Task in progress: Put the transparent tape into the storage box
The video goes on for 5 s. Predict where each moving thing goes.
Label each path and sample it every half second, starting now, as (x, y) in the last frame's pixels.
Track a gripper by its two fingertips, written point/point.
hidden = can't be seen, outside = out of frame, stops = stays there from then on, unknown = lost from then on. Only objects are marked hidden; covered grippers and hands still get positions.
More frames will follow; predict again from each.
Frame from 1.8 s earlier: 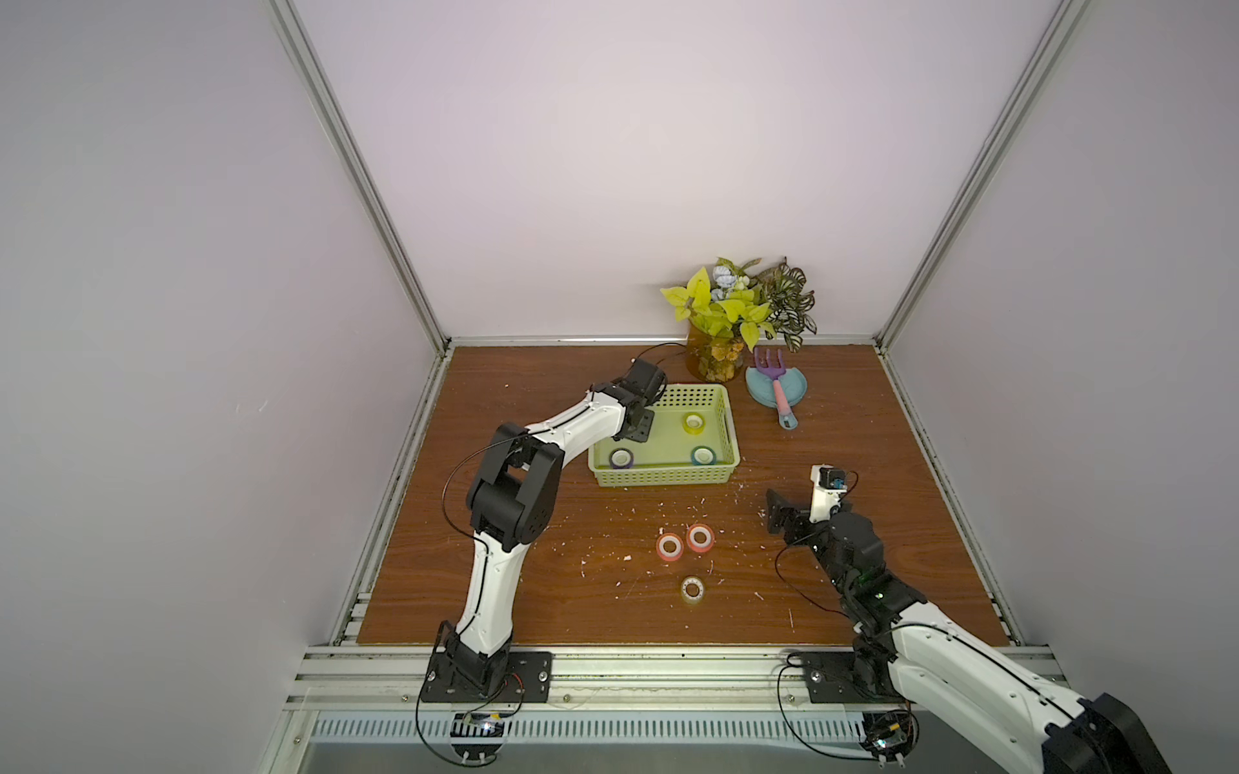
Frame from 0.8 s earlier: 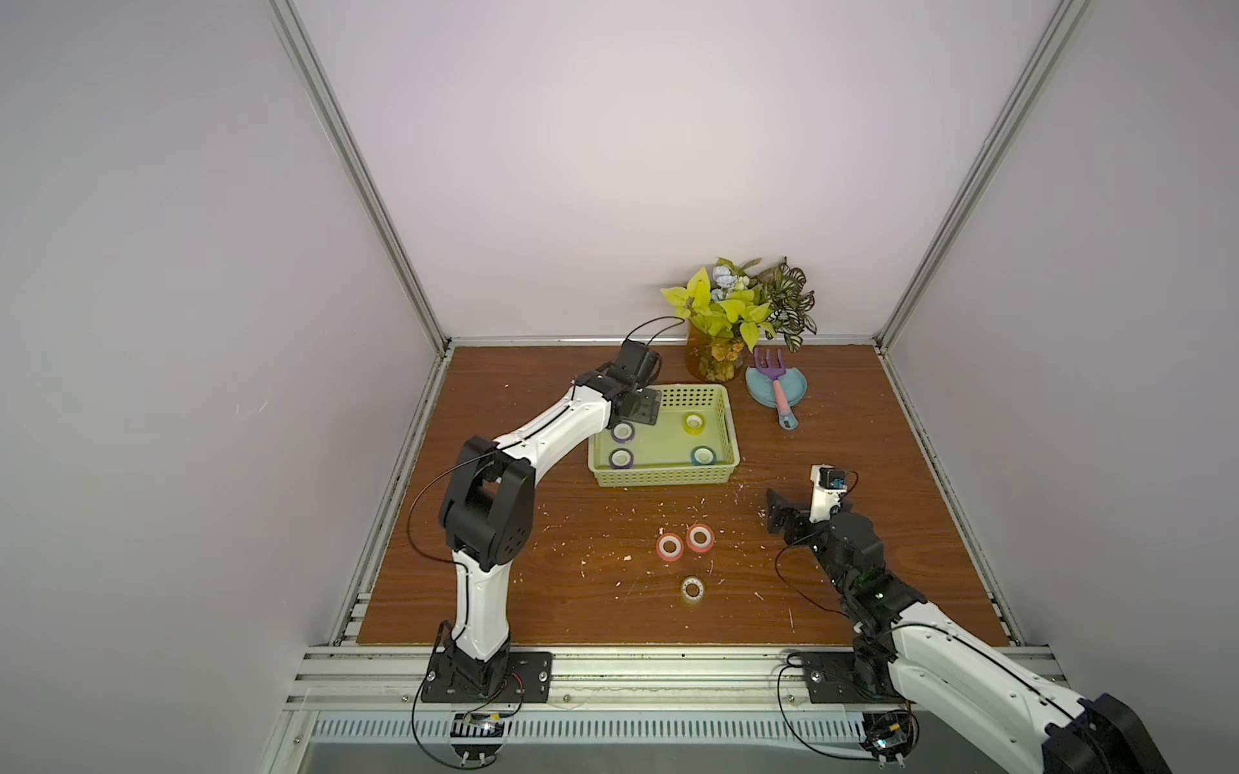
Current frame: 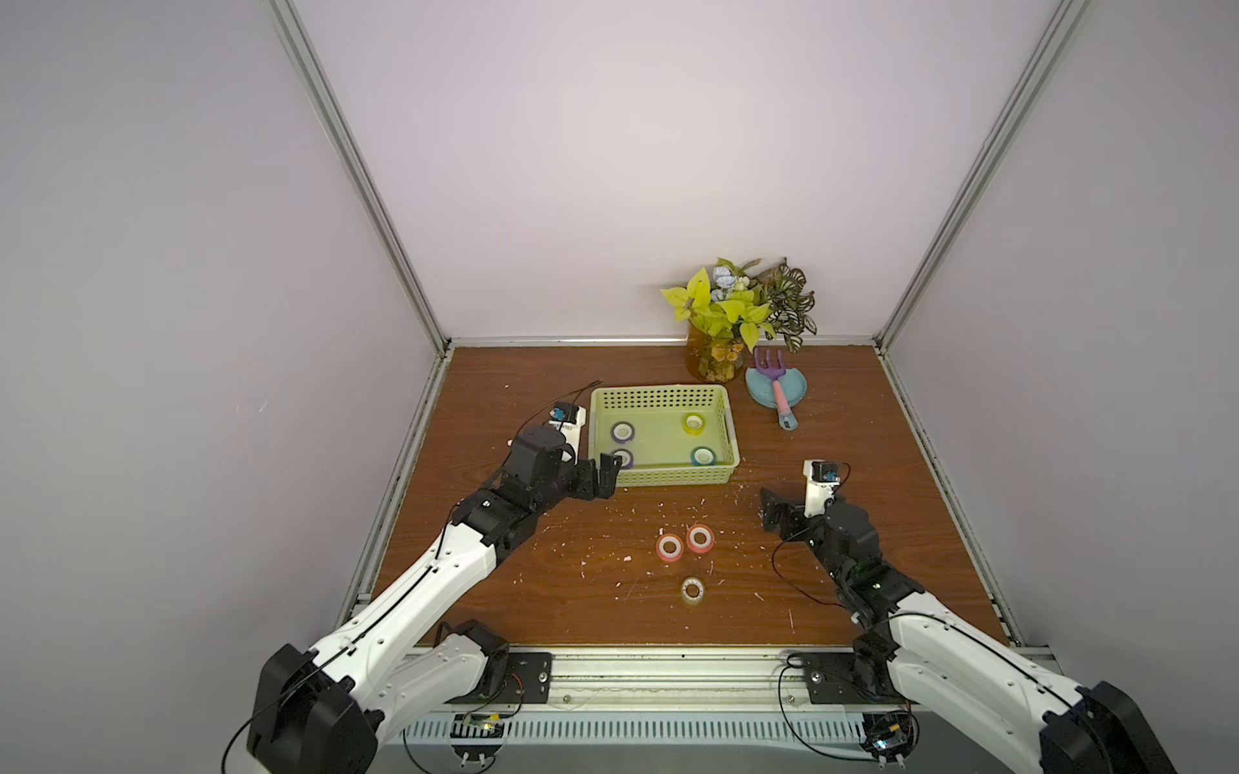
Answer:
robot's left gripper: (578, 453)/(622, 459) (627, 508)/(670, 528) (651, 528)/(687, 547) (655, 542)/(686, 559) (659, 542)/(686, 558) (660, 544)/(682, 557) (660, 544)/(680, 556) (669, 513)/(692, 525) (661, 435)/(684, 444) (651, 407)/(672, 414) (645, 417)/(665, 423)

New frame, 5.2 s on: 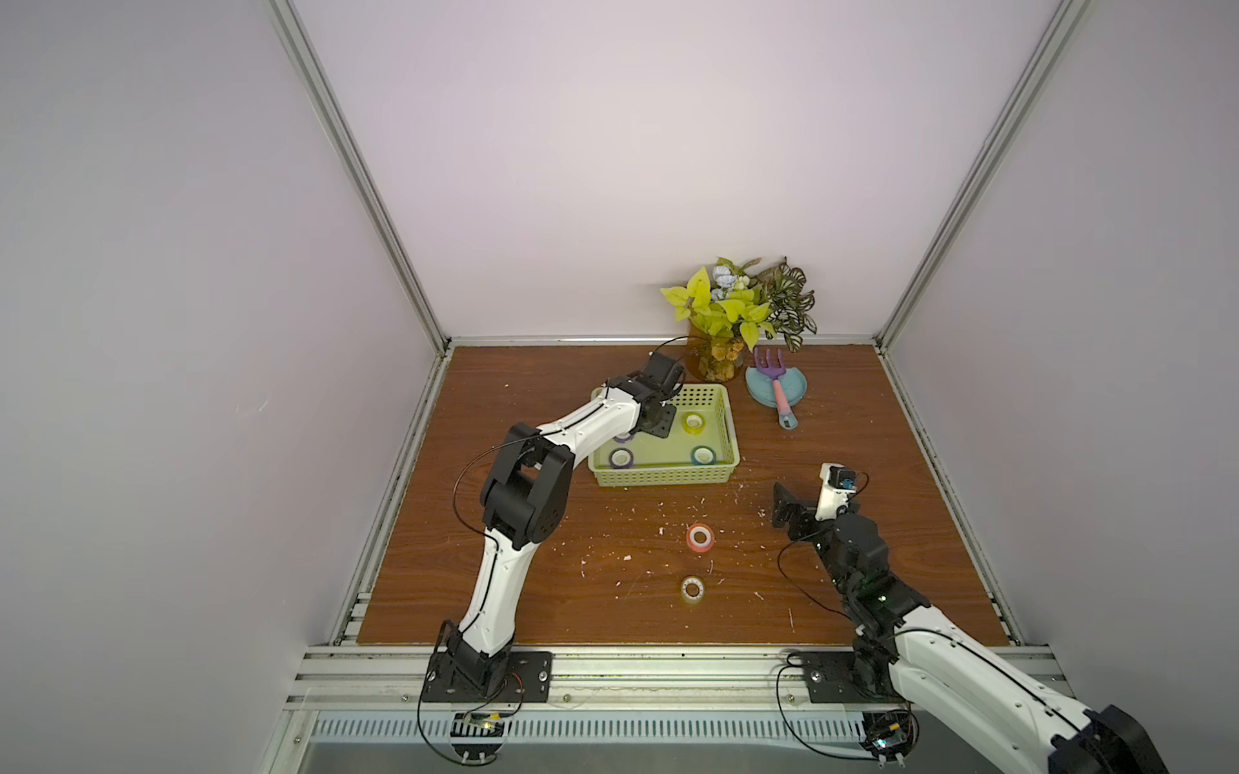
robot's left gripper: (643, 418)/(663, 423) (642, 421)/(661, 426) (639, 417)/(667, 423) (604, 387)/(650, 389) (535, 453)/(582, 449) (525, 488)/(571, 486) stops
robot's right gripper: (776, 486)/(820, 488) (776, 486)/(820, 488) (775, 487)/(820, 489) (758, 481)/(801, 479) (716, 503)/(753, 494) (690, 535)/(727, 520) (682, 541)/(716, 526) (688, 547)/(719, 533) stops

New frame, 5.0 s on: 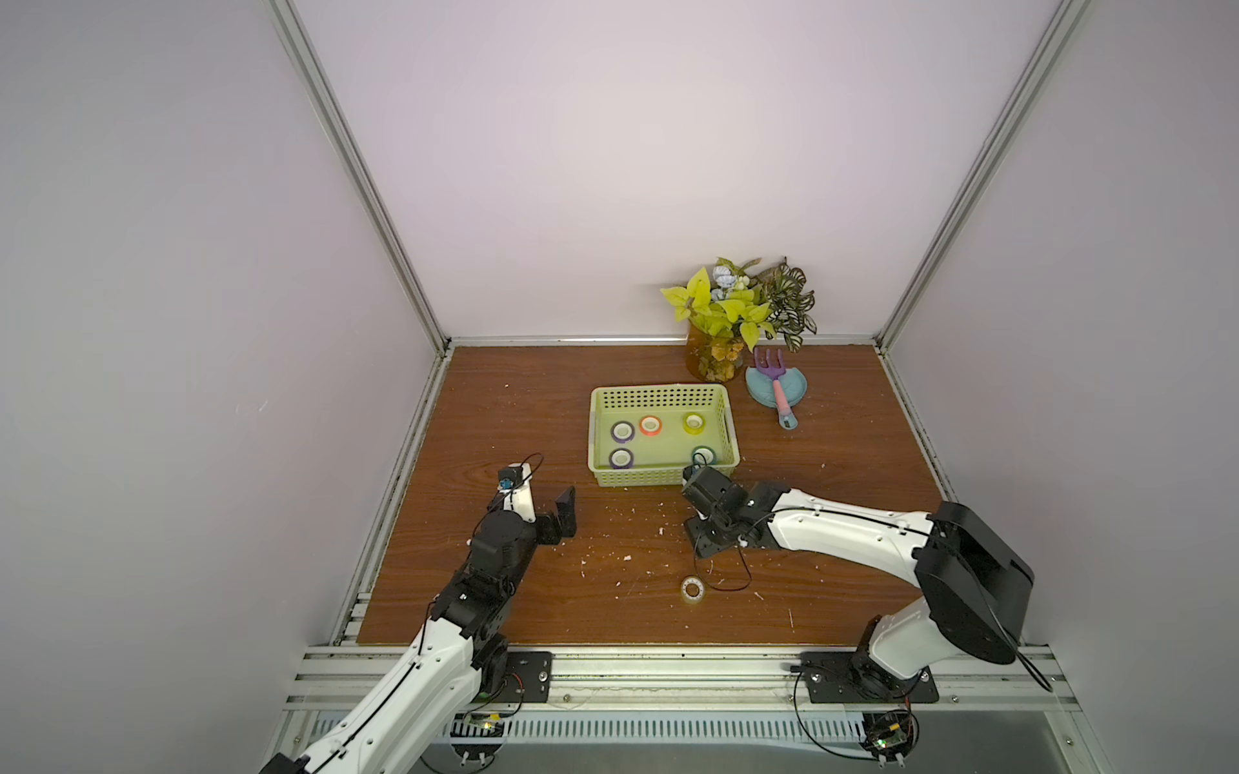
robot's right gripper: (692, 538)/(715, 527) (680, 508)/(704, 498) (677, 453)/(700, 445) (651, 434)/(673, 426) (638, 441)/(659, 433) (640, 450)/(661, 443) (641, 453)/(667, 444) (646, 436)/(678, 425) (677, 456)/(719, 444) (689, 513)/(734, 502) (679, 571)/(726, 559)

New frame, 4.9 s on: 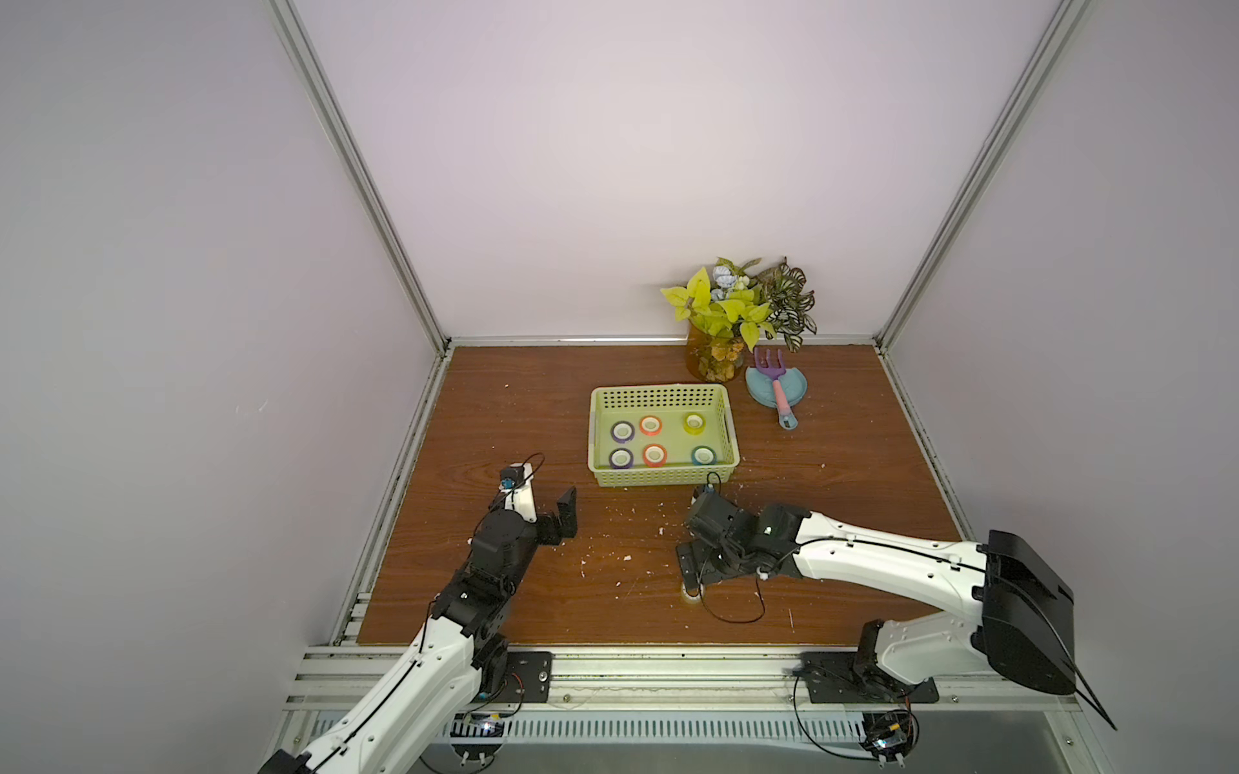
yellowish transparent tape roll: (693, 590) hidden hidden hidden hidden hidden hidden hidden hidden hidden (672, 443)
robot's right gripper: (682, 566)/(728, 555) (671, 589)/(718, 580) (670, 587)/(709, 580) (673, 592)/(707, 586) (680, 593)/(705, 589) (686, 593)/(708, 587) (689, 534)/(710, 530) (694, 457)/(715, 455) (673, 425)/(692, 423) (665, 435)/(683, 431) (665, 437)/(686, 433)

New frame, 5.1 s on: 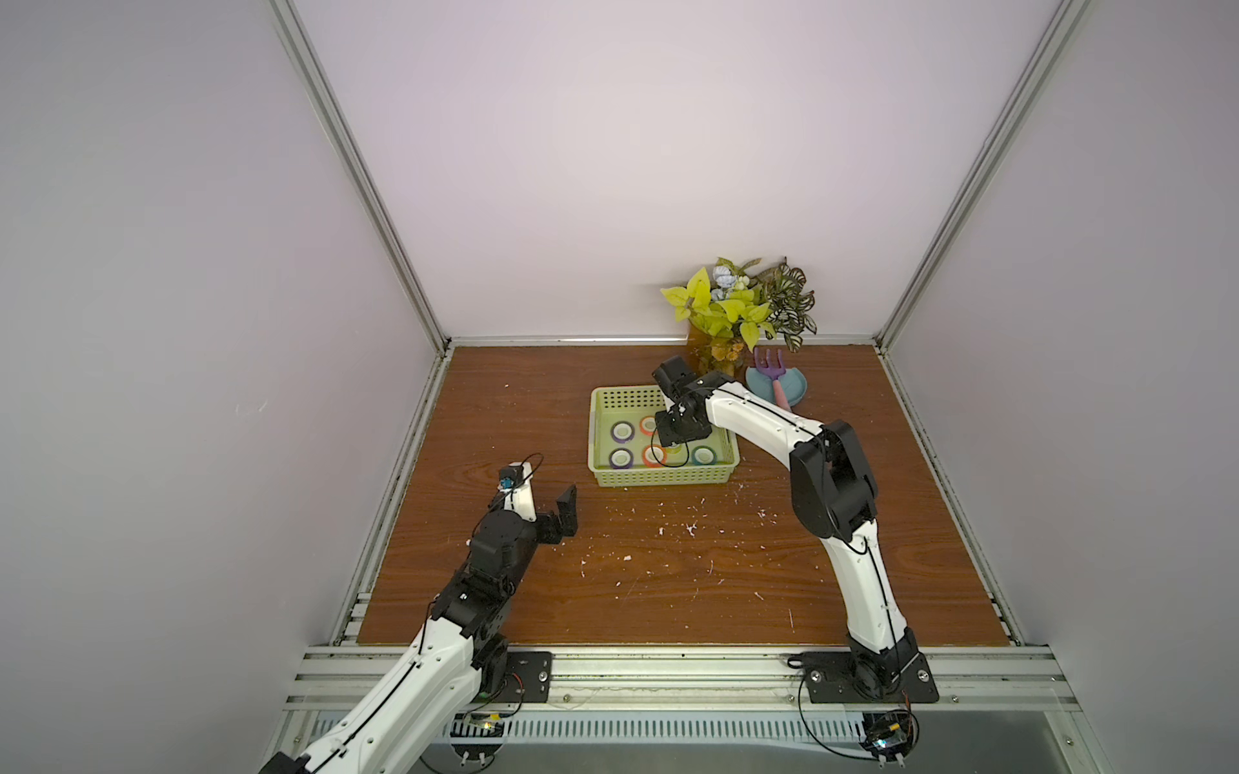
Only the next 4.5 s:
robot's left gripper: (528, 488)/(573, 487) (532, 485)/(577, 487) (526, 475)/(572, 482) (507, 450)/(558, 449) (472, 454)/(522, 444) (475, 459)/(523, 454) (486, 450)/(532, 447) stops
robot's right gripper: (665, 436)/(686, 432) (662, 419)/(696, 413) (724, 423)/(772, 416) (768, 437)/(820, 434) (801, 459)/(849, 465) (813, 449)/(860, 456) stops

